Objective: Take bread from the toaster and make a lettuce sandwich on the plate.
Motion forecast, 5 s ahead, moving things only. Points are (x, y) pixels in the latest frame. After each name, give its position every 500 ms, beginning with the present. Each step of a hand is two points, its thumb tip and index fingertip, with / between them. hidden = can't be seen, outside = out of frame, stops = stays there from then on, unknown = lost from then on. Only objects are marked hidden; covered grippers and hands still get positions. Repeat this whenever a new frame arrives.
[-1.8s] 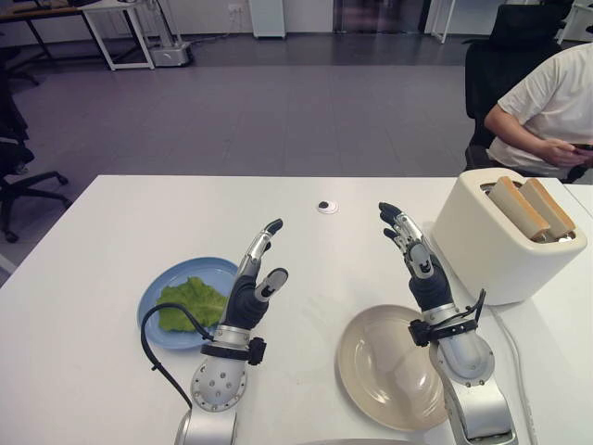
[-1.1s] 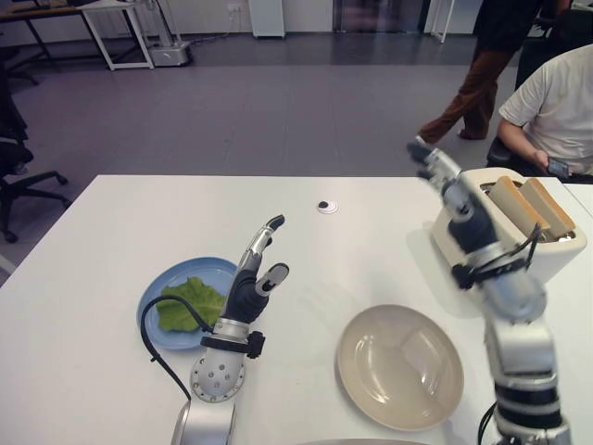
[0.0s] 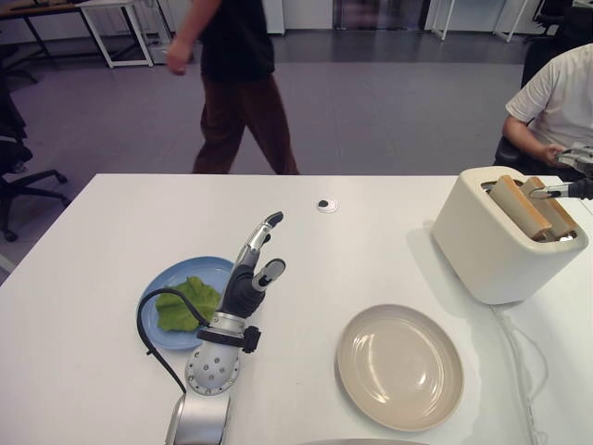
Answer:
white bread slice: (536, 219) (542, 219) (478, 278) (415, 337) (400, 371) (402, 369) (399, 363) stops
green lettuce leaf: (192, 304) (192, 304) (192, 304) (192, 304) (192, 304) (192, 304) (192, 304) (192, 304) (162, 294) (185, 297) (192, 297)
left robot hand: (282, 261)/(281, 214) (282, 263)/(280, 215) (274, 260)/(269, 212) (266, 256)/(258, 208) (263, 257)/(253, 209) (263, 258)/(253, 210) (253, 273)/(218, 230) (213, 306)/(189, 262) (191, 311)/(193, 284) (209, 290)/(220, 265) (215, 296)/(193, 259)
right robot hand: (530, 194)/(555, 157) (543, 203)/(537, 176) (473, 254)/(466, 228) (402, 305)/(394, 280) (383, 336)/(373, 311) (392, 287)/(376, 269) (398, 223)/(380, 213) (397, 238)/(378, 227) (396, 235)/(379, 224) (397, 240)/(381, 228) (395, 243)/(380, 230)

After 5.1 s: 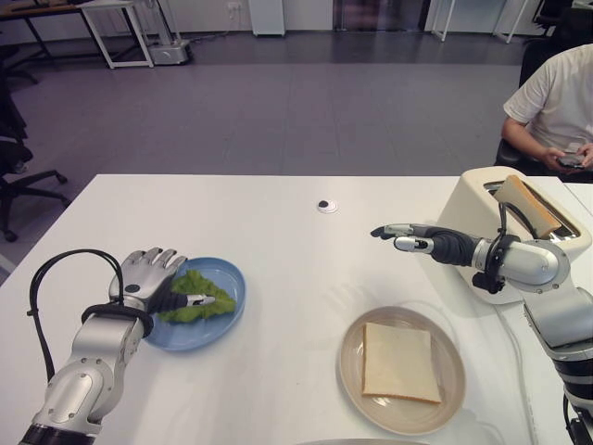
green lettuce leaf: (192, 297) (195, 298) (219, 267) (295, 272) (394, 307) (428, 340) (426, 338) (434, 342) (400, 351) (394, 353) (391, 353)
left robot hand: (215, 299)/(185, 260) (189, 318)/(179, 293) (201, 276)/(199, 257) (270, 271)/(274, 252) (366, 293)/(371, 274) (403, 319)/(408, 302) (403, 318)/(411, 297) (405, 332)/(412, 320) (404, 388)/(412, 322) (367, 307)/(351, 239) (338, 276)/(313, 213)
right robot hand: (395, 243)/(380, 231) (390, 248)/(376, 237) (390, 250)/(378, 239) (393, 242)/(383, 233) (405, 223)/(396, 217) (407, 218)/(398, 211) (401, 222)/(392, 216) (397, 224)/(388, 218) (397, 223)/(387, 216) (432, 170)/(430, 144) (480, 178)/(494, 142)

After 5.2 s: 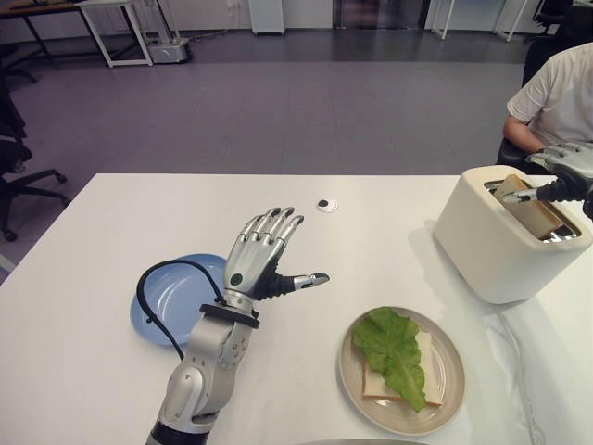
white bread slice: (399, 363) (399, 363) (399, 363) (401, 368) (404, 375) (404, 374) (403, 374) (419, 370) (414, 359) (387, 341) (385, 340)
white bread slice: (518, 220) (516, 211) (437, 233) (409, 317) (401, 350) (401, 354) (397, 357) (411, 353) (402, 344) (377, 323) (376, 322)
green lettuce leaf: (391, 353) (391, 353) (391, 353) (392, 361) (395, 374) (394, 374) (394, 373) (413, 365) (407, 354) (380, 335) (380, 334)
beige plate: (402, 370) (402, 370) (402, 370) (403, 375) (405, 382) (405, 382) (404, 382) (423, 377) (417, 364) (391, 348) (390, 346)
left robot hand: (329, 277)/(303, 218) (332, 281)/(307, 222) (331, 284)/(309, 222) (339, 295)/(325, 223) (347, 306)/(337, 228) (360, 344)/(364, 266) (376, 422)/(410, 350) (397, 435)/(432, 374) (395, 414)/(422, 362) (366, 389)/(392, 347) (354, 413)/(381, 391)
right robot hand: (503, 198)/(525, 159) (505, 198)/(513, 173) (439, 207)/(431, 180) (400, 284)/(386, 261) (390, 315)/(374, 294) (388, 320)/(373, 300) (384, 323)/(369, 303) (383, 324)/(367, 313) (398, 256)/(373, 269) (441, 298)/(408, 301) (436, 422)/(420, 410)

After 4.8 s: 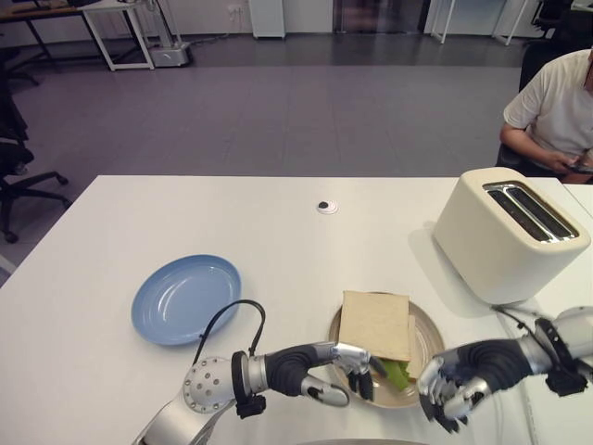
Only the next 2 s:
white bread slice: (380, 343) (392, 336) (373, 266) (368, 240) (368, 242)
white bread slice: (374, 325) (379, 318) (362, 254) (357, 229) (357, 231)
green lettuce leaf: (377, 337) (385, 329) (367, 261) (362, 235) (362, 237)
beige plate: (387, 350) (393, 341) (374, 270) (369, 242) (369, 244)
left robot hand: (347, 401)/(385, 373) (365, 430)/(373, 419) (354, 327)/(358, 316) (358, 291)/(360, 281) (277, 261)/(286, 217)
right robot hand: (446, 412)/(424, 397) (422, 438)/(412, 429) (381, 331)/(373, 324) (369, 305)/(363, 297) (451, 263)/(412, 222)

